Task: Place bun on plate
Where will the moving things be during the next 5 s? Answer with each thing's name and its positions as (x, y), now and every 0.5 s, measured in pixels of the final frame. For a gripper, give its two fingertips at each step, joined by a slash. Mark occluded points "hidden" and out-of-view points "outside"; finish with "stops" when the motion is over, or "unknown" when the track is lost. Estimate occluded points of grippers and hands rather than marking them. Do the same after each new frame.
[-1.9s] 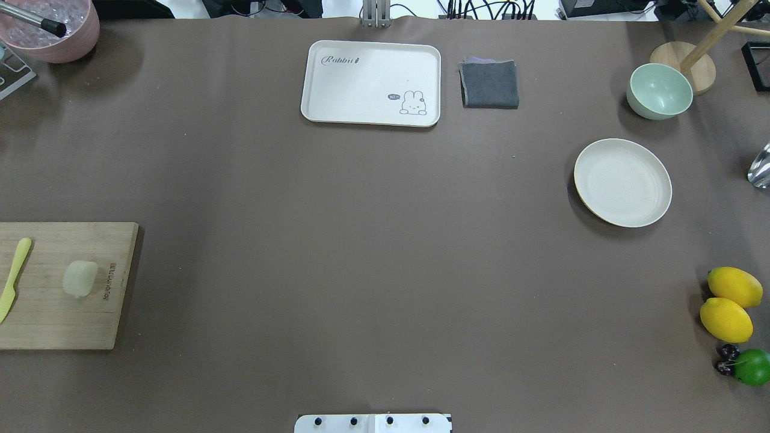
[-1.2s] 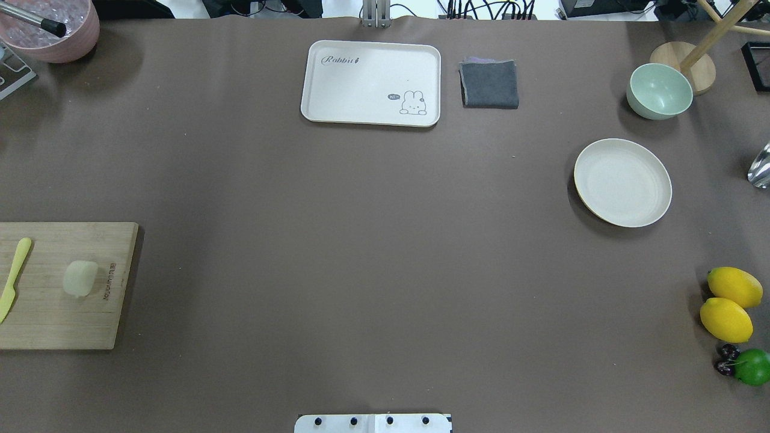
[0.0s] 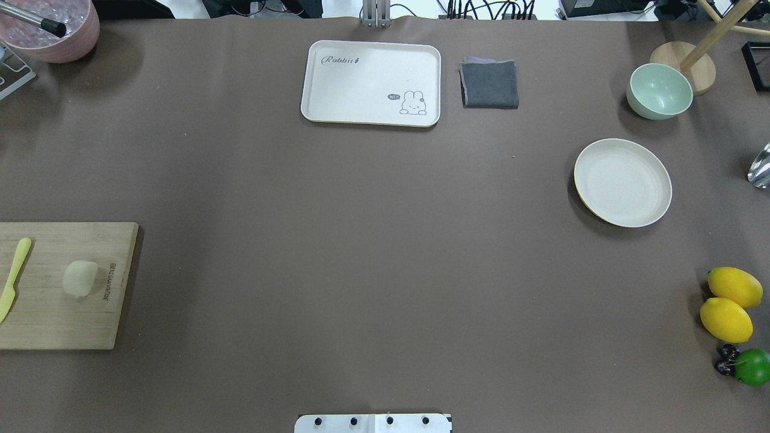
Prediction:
round white plate: (622, 183) (622, 183) (622, 183) (622, 183) (622, 183) (622, 183) (622, 183) (622, 183) (622, 183) (607, 183) (542, 185)
robot's right gripper: outside outside outside outside outside (727, 178)/(760, 170) (660, 174)/(688, 167) (652, 176)/(674, 173) (658, 178)/(677, 176) (661, 181)/(673, 180) (653, 178)/(654, 178)

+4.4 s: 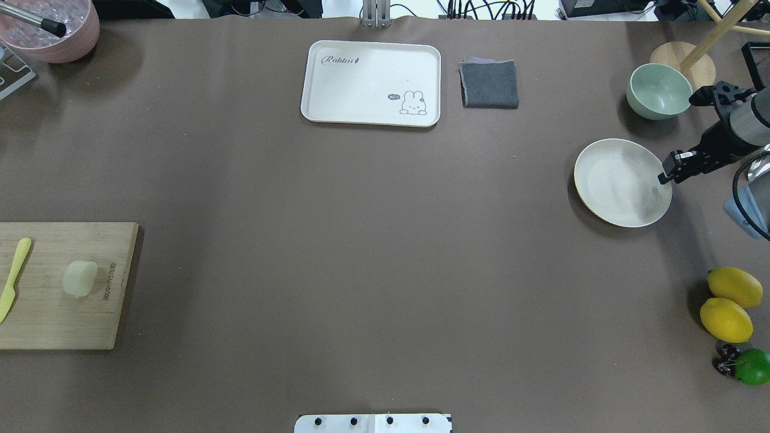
round white plate: (622, 183) (557, 185) (491, 187) (426, 189) (398, 210) (373, 231) (367, 233) (362, 235) stops
pale steamed bun: (81, 279) (81, 279) (81, 279) (81, 279) (81, 279) (81, 279) (81, 279) (81, 279) (80, 277) (79, 273) (135, 248)
robot's left gripper: outside outside outside outside outside/(7, 232) (11, 265)/(57, 260) (39, 274)/(83, 270) (56, 277)/(98, 275) (68, 280)/(92, 279) (78, 278)/(90, 278) (125, 252)/(138, 251)
robot's right gripper: (660, 180)/(676, 179) (658, 182)/(660, 182) (591, 165)/(592, 165) (478, 194)/(480, 194) (430, 223)/(431, 223) (422, 236)/(423, 237) (409, 238)/(412, 239) (404, 218)/(437, 224) (410, 206)/(451, 215) (422, 196)/(463, 207) (441, 186)/(484, 197)

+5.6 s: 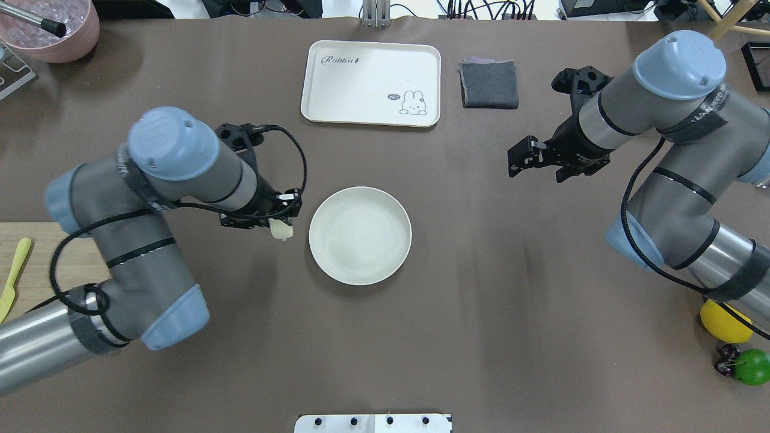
pale steamed bun: (282, 223) (310, 226) (339, 230) (360, 233) stops
robot's left gripper: (275, 224)/(289, 221) (343, 228)/(357, 224) (351, 234)/(366, 230) (346, 235)/(376, 227) (295, 209)/(336, 202) (138, 131)/(190, 140) outside outside outside outside outside
robot's right gripper: (513, 173)/(556, 178) (551, 179)/(595, 180) (560, 182)/(603, 183) (561, 183)/(604, 184) (569, 176)/(612, 178) (639, 166)/(683, 160) (720, 153)/(764, 142) outside outside outside outside

